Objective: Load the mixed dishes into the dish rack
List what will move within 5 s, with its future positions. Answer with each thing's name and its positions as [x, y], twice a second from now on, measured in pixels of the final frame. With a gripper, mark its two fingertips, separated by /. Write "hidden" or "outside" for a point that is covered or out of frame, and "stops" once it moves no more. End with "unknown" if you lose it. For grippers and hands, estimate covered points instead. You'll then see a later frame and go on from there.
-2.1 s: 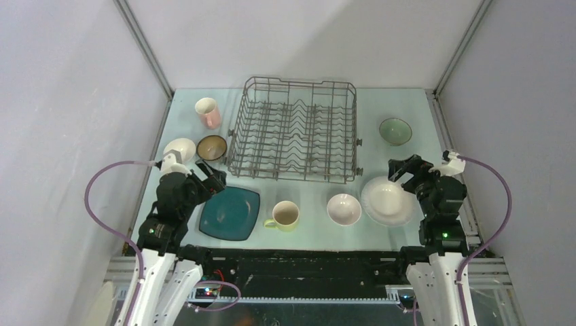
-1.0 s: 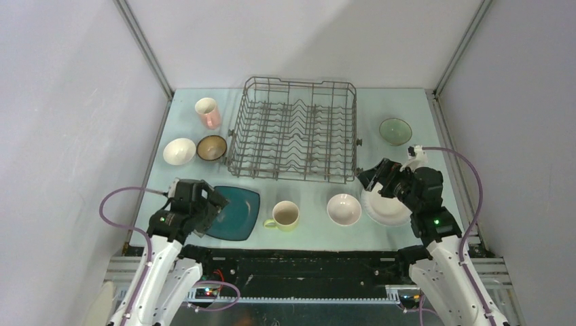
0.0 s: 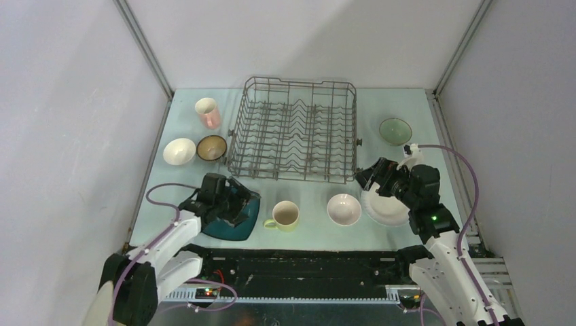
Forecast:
teal square plate: [229, 213] [231, 215] [232, 218] [232, 218] [232, 218] [232, 218] [233, 218] [245, 216] [258, 217] [263, 218] [263, 218]
yellow-green mug: [284, 216] [284, 216] [284, 216] [284, 216] [296, 212] [315, 204] [318, 204] stops
robot's left gripper: [247, 217]/[259, 199] [255, 205]/[267, 189] [245, 204]/[261, 190] [223, 199]/[242, 185] [206, 217]/[221, 199] [201, 221]/[216, 202] [200, 225]/[216, 206] [226, 207]/[234, 198] [233, 209]/[242, 201] [237, 210]/[249, 201] [237, 211]/[248, 202]
robot's right gripper: [355, 174]/[374, 178] [352, 175]/[371, 178] [317, 195]/[332, 189] [299, 206]/[309, 200] [300, 206]/[300, 206] [327, 196]/[329, 195] [321, 189]/[346, 180] [305, 195]/[327, 183] [287, 212]/[310, 206] [281, 231]/[301, 234] [270, 227]/[287, 233]

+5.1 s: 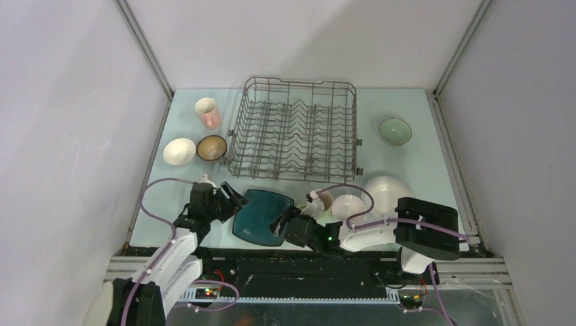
teal square plate: [263, 218] [262, 210] [261, 206] [265, 208] [271, 213] [282, 204] [300, 168] [318, 133] [334, 116] [318, 101] [307, 81]
robot's left gripper: [237, 210]/[248, 201] [240, 204]/[247, 199] [238, 204]/[246, 198] [241, 205]/[252, 198] [241, 210]/[255, 201] [231, 189]/[247, 182] [228, 187]/[246, 179] [238, 178]/[257, 170] [258, 156]/[281, 161] [259, 144]/[282, 155] [262, 142]/[285, 151]
robot's right gripper: [270, 225]/[286, 232] [280, 220]/[284, 222] [281, 217]/[281, 217] [282, 216]/[282, 216] [289, 218]/[289, 219] [307, 205]/[307, 205] [317, 170]/[317, 170] [344, 120]/[345, 120] [355, 108]/[355, 108] [332, 86]/[333, 86] [321, 63]/[321, 63]

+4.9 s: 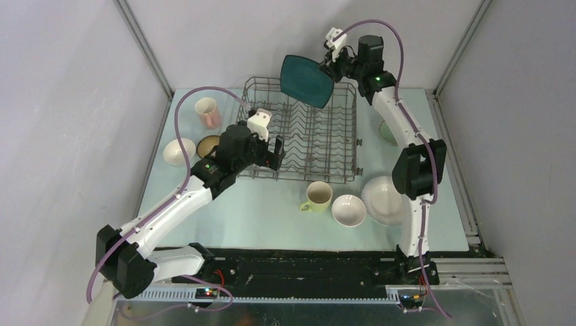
teal square plate: [307, 81] [310, 78] [298, 91] stops
robot's left gripper: [261, 142]/[285, 152] [263, 142]/[286, 151] [260, 143]/[284, 152] [261, 146]/[284, 154] [261, 146]/[284, 154] [261, 149]/[284, 157] [259, 151]/[282, 158] [247, 154]/[271, 160] [239, 170]/[264, 169] [257, 188]/[280, 190] [288, 203]/[308, 210]
robot's right gripper: [319, 66]/[319, 65] [320, 64]/[320, 64] [306, 78]/[306, 77] [304, 77]/[304, 77] [307, 76]/[307, 76] [308, 78]/[314, 66] [306, 82]/[319, 63] [300, 83]/[318, 61] [306, 115]/[331, 103] [319, 168]/[344, 159] [330, 179]/[354, 172]

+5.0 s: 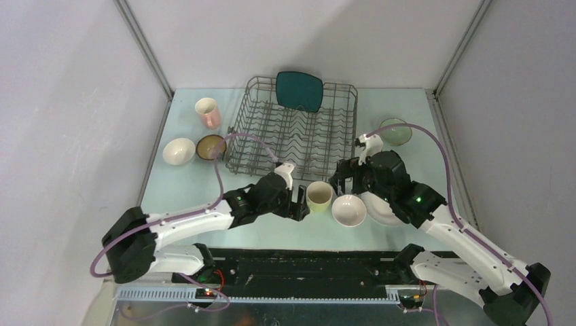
yellow-green mug: [318, 196] [318, 196] [318, 196] [318, 196] [318, 198] [318, 198] [315, 184] [299, 175] [288, 175] [282, 165] [271, 145]
robot's left gripper: [289, 203]/[309, 210] [300, 202]/[315, 208] [295, 201]/[311, 209] [282, 199]/[300, 207] [273, 197]/[292, 202] [272, 201]/[288, 206] [287, 201]/[298, 207] [299, 194]/[302, 197] [307, 192]/[302, 192] [299, 193]/[299, 194] [273, 172]/[274, 172]
robot's right gripper: [330, 180]/[354, 172] [332, 190]/[355, 183] [331, 197]/[349, 194] [324, 196]/[339, 195] [327, 197]/[329, 197] [327, 199]/[327, 199] [329, 169]/[329, 169] [307, 168]/[307, 168] [298, 161]/[298, 161] [296, 160]/[297, 159] [312, 163]/[322, 150]

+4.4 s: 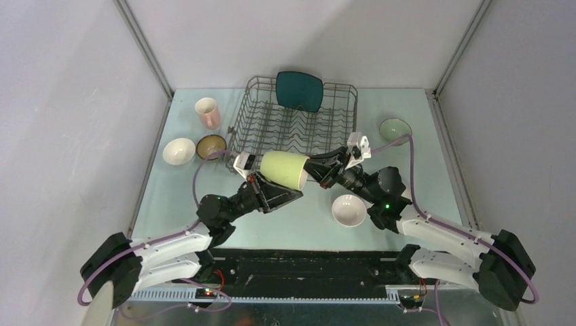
yellow-green mug: [284, 170] [274, 150] [263, 130] [258, 113] [259, 107] [263, 103] [267, 96] [263, 94] [263, 97] [260, 99] [259, 101]
robot's left gripper: [301, 192]/[300, 192] [279, 178]/[280, 178] [262, 155]/[264, 155] [256, 128]/[258, 128] [253, 120]/[255, 120] [255, 121]/[257, 121] [258, 111]/[260, 112] [256, 109]/[257, 110] [259, 110]/[261, 110] [256, 113]/[257, 113] [255, 116]/[257, 116]
robot's right gripper: [297, 157]/[297, 157] [306, 164]/[315, 151] [324, 161]/[338, 152] [329, 169]/[344, 161] stops

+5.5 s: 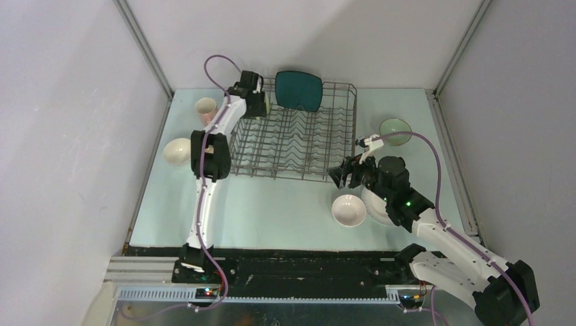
teal square plate: [298, 91] [298, 91] [298, 91] [299, 90] [299, 90] [299, 90] [299, 90] [299, 90] [303, 93] [306, 97] [308, 101]
wire dish rack: [294, 130] [294, 130] [294, 130] [294, 130] [294, 130] [294, 130] [294, 130] [294, 130] [295, 134] [298, 138] [302, 142]
robot's left gripper: [250, 117]/[263, 115] [244, 108]/[265, 106] [237, 107]/[260, 105] [239, 136]/[264, 132] [219, 161]/[243, 154] [213, 174]/[234, 164] [209, 174]/[232, 166] [208, 175]/[231, 167] [211, 176]/[234, 169] [214, 176]/[236, 169] [216, 175]/[238, 168]
robot's right gripper: [328, 169]/[343, 163] [324, 172]/[344, 164] [317, 162]/[337, 157] [307, 151]/[330, 147] [300, 153]/[320, 140] [294, 147]/[309, 129] [285, 162]/[294, 144] [281, 174]/[286, 158] [287, 181]/[289, 175] [286, 183]/[286, 183] [293, 193]/[293, 192]

